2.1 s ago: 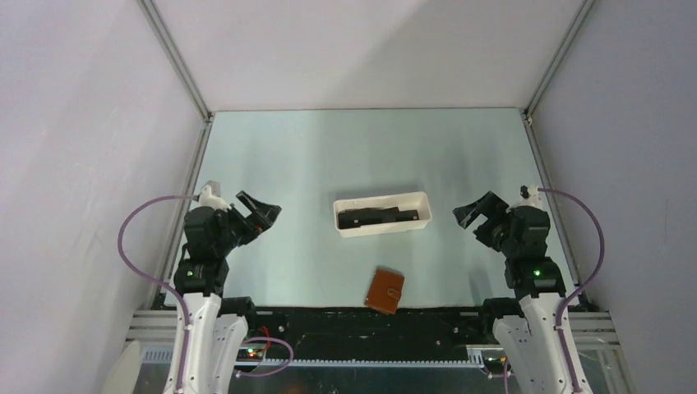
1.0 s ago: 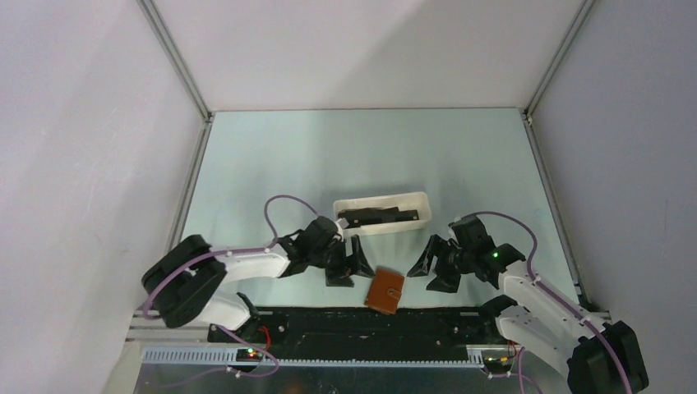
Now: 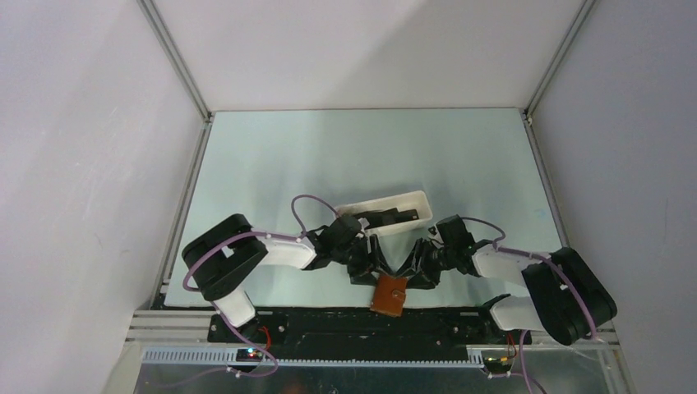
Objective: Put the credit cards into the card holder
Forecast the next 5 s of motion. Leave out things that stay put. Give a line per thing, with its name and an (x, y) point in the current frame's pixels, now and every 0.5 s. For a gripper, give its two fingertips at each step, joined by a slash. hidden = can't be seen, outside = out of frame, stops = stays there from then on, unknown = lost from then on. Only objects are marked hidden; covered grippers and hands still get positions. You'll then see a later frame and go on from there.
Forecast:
brown leather card holder: (389, 295) (392, 285) (382, 268) (373, 262) (372, 265) (370, 263) (372, 267) (374, 269) (374, 269) (378, 265) (378, 264)
robot's left gripper: (380, 283)/(394, 276) (387, 280)/(387, 280) (374, 255)/(374, 255) (365, 257)/(365, 257) (364, 259)/(364, 259) (361, 262)/(361, 262) (365, 263)/(365, 263) (366, 265)/(366, 265) (368, 264)/(368, 264) (368, 264)/(368, 264) (338, 239)/(354, 242)
robot's right gripper: (394, 276)/(403, 285) (398, 261)/(398, 262) (399, 237)/(414, 237) (383, 258)/(402, 247) (371, 260)/(389, 247) (370, 260)/(384, 250) (394, 232)/(406, 227) (392, 240)/(414, 230) (379, 265)/(388, 258) (389, 252)/(389, 252) (391, 239)/(391, 239)

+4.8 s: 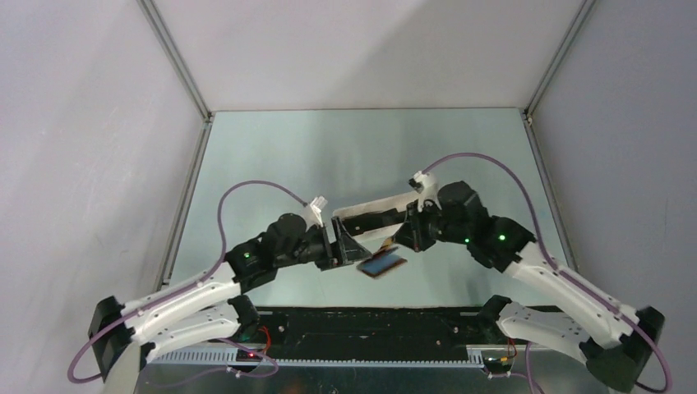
brown leather card holder: (381, 260) (373, 268) (376, 280) (384, 279) (379, 290) (379, 280) (381, 265) (385, 253) (390, 237) (392, 231) (392, 232)
robot's left gripper: (354, 259)/(370, 254) (321, 225)/(339, 239) (347, 234)/(356, 266) (374, 237)/(373, 271) (384, 264)/(381, 278) (379, 266)/(379, 266) (369, 239)/(369, 239) (377, 234)/(377, 234) (350, 218)/(362, 236) (354, 227)/(366, 243) (360, 224)/(370, 241)
robot's right gripper: (393, 238)/(393, 238) (388, 247)/(388, 247) (392, 260)/(392, 260) (393, 265)/(393, 265) (393, 264)/(393, 264) (395, 261)/(395, 246) (401, 264)/(402, 242) (382, 252)/(382, 246) (389, 228)/(389, 228) stops

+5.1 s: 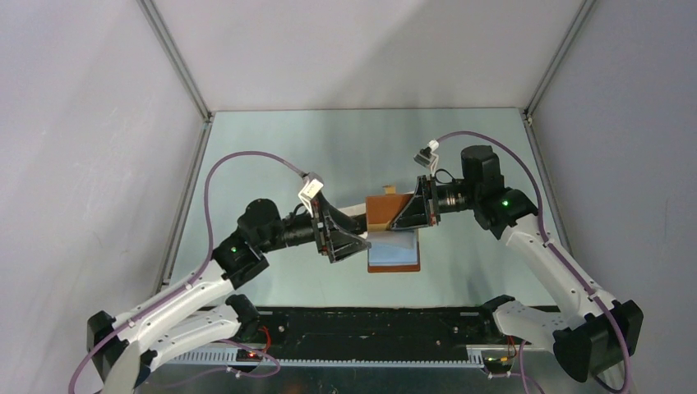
brown leather card holder: (392, 232) (390, 230) (388, 227) (387, 225) (387, 223) (395, 209) (395, 206) (387, 209) stops
robot's left gripper: (361, 224)/(371, 241) (368, 218)/(376, 229) (381, 220)/(381, 220) (372, 214)/(372, 214) (374, 211)/(378, 219) (375, 222)/(381, 229) (390, 231)/(390, 231) (378, 233)/(378, 233) (373, 233)/(373, 233) (378, 240)/(378, 240) (378, 240)/(378, 240)
robot's right gripper: (391, 226)/(391, 226) (389, 227)/(389, 227) (394, 215)/(399, 215) (413, 218)/(419, 214) (386, 223)/(386, 223) (394, 207)/(394, 207) (395, 205)/(395, 205) (395, 214)/(395, 217) (393, 214)/(392, 218) (385, 215)/(384, 216) (387, 219)/(387, 219)

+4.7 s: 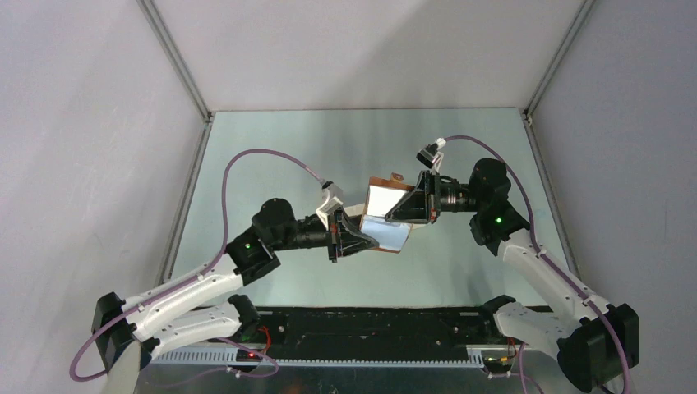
brown leather card holder: (388, 214) (389, 210) (393, 217) (401, 236) (404, 261) (397, 273) stops
robot's left gripper: (379, 240)/(379, 240) (378, 238)/(378, 238) (379, 232)/(379, 232) (387, 250)/(387, 250) (391, 278)/(391, 278) (373, 272)/(390, 282) (341, 233)/(367, 247) (312, 212)/(342, 219) (316, 209)/(344, 215) (316, 207)/(342, 205) (323, 219)/(349, 211)
robot's right gripper: (386, 217)/(386, 217) (387, 218)/(387, 218) (393, 215)/(391, 219) (415, 209)/(423, 221) (435, 230)/(455, 238) (435, 235)/(457, 242) (406, 252)/(426, 251) (386, 252)/(386, 252) (396, 249)/(396, 249) (400, 251)/(400, 251) (397, 231)/(410, 230)

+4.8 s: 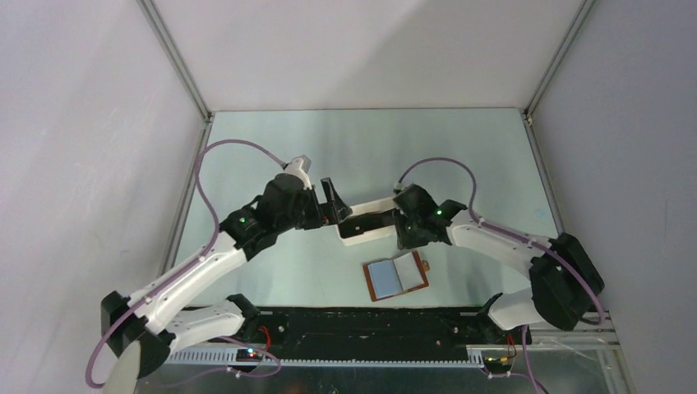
robot's left gripper: (322, 214)/(349, 209) (321, 221)/(343, 213) (331, 216)/(345, 211) (337, 221)/(344, 219) (338, 221)/(342, 220) (340, 221)/(340, 221) (340, 221)/(340, 221) (340, 221)/(340, 221) (341, 220)/(341, 220) (328, 206)/(350, 201) (325, 218)/(346, 213)
robot's right gripper: (400, 245)/(407, 244) (378, 202)/(394, 202) (377, 217)/(387, 218) (370, 217)/(375, 218) (366, 213)/(369, 214) (364, 221)/(373, 222) (364, 218)/(365, 218) (349, 214)/(351, 214) (353, 222)/(353, 222) (362, 215)/(363, 215) (373, 216)/(390, 215)

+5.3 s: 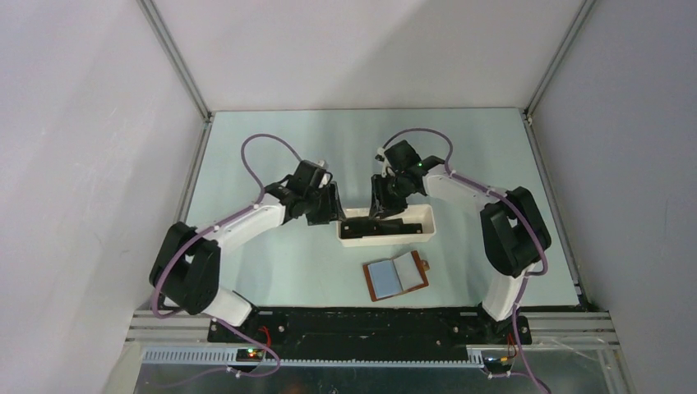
robot's left gripper: (330, 221)/(345, 218) (342, 220)/(349, 219) (348, 224)/(358, 223) (343, 221)/(361, 220) (341, 221)/(362, 220) (339, 218)/(358, 216) (342, 220)/(359, 218) (341, 220)/(359, 218) (342, 220)/(360, 218) (345, 219)/(360, 217) (351, 215)/(364, 213)
robot's right gripper: (371, 217)/(379, 217) (368, 223)/(371, 223) stops

